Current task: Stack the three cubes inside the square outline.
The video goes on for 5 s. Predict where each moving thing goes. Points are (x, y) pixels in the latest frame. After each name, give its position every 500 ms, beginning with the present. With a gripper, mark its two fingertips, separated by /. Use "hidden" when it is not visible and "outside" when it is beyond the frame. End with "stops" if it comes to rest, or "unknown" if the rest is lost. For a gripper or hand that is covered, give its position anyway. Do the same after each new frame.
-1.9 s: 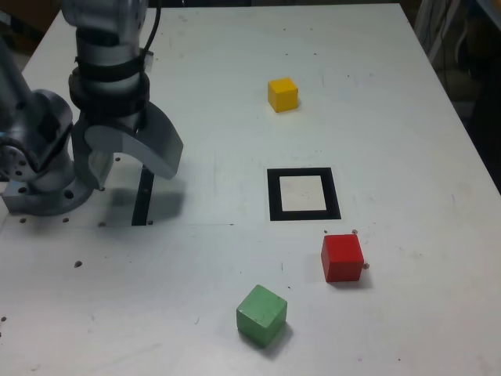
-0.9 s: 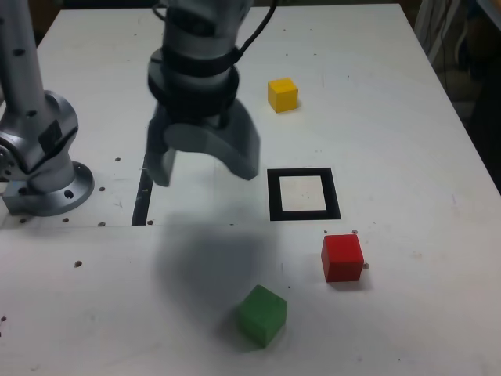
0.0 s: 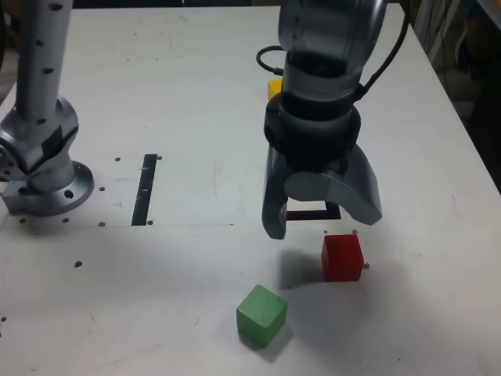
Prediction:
red cube: (342, 258) (342, 258) (340, 258) (330, 252) (330, 252) (297, 196) (283, 184) (293, 187) (301, 187) stops
gripper: (364, 230)/(283, 222) (370, 260)/(298, 249) (372, 268)/(309, 257) (345, 264)/(303, 256) (335, 267)/(316, 263) (303, 200)/(286, 197) (287, 198)/(272, 196) (297, 200)/(282, 199) (348, 201)/(285, 195) (333, 141)/(261, 138) (310, 56)/(252, 61)

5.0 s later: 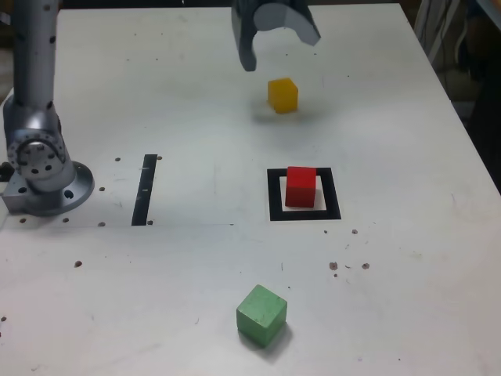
yellow cube: (283, 95) (283, 95) (284, 96) (285, 91) (287, 83) (286, 97) (282, 127) (291, 153) (298, 165) (301, 167) (293, 165)
gripper: (310, 56)/(252, 61) (306, 82)/(254, 82) (303, 106)/(264, 105) (289, 107)/(270, 107) (284, 104)/(274, 104) (293, 98)/(282, 97) (279, 141)/(266, 139) (291, 166)/(278, 165) (296, 174)/(283, 173) (335, 181)/(284, 175) (340, 157)/(269, 149)

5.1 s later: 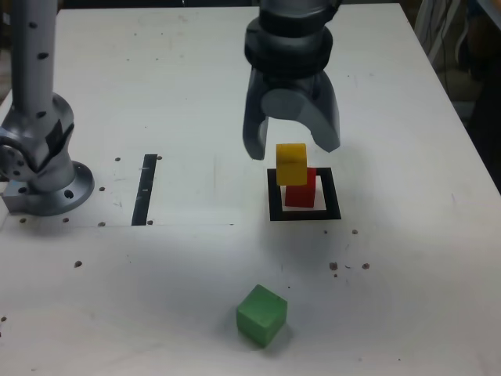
green cube: (261, 316) (261, 316) hidden hidden hidden hidden hidden (273, 158) (272, 130) (283, 132) (295, 139)
gripper: (339, 155)/(264, 147) (326, 262)/(237, 228) (276, 342)/(211, 280) (278, 342)/(226, 297) (254, 324)/(233, 306) (246, 320)/(239, 314) (258, 277)/(251, 272) (268, 171)/(259, 168) (266, 137)/(258, 135) (275, 145)/(267, 143) (288, 150)/(280, 149)

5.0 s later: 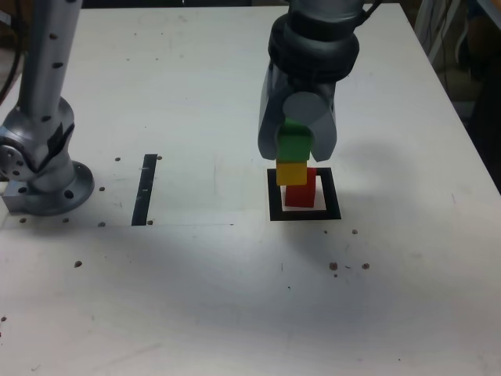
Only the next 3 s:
gripper: (288, 150)/(280, 149) (313, 159)/(278, 153) (345, 165)/(274, 152) (319, 118)/(241, 109) (236, 146)/(162, 135) (198, 177)/(130, 162) (174, 185)/(107, 168)

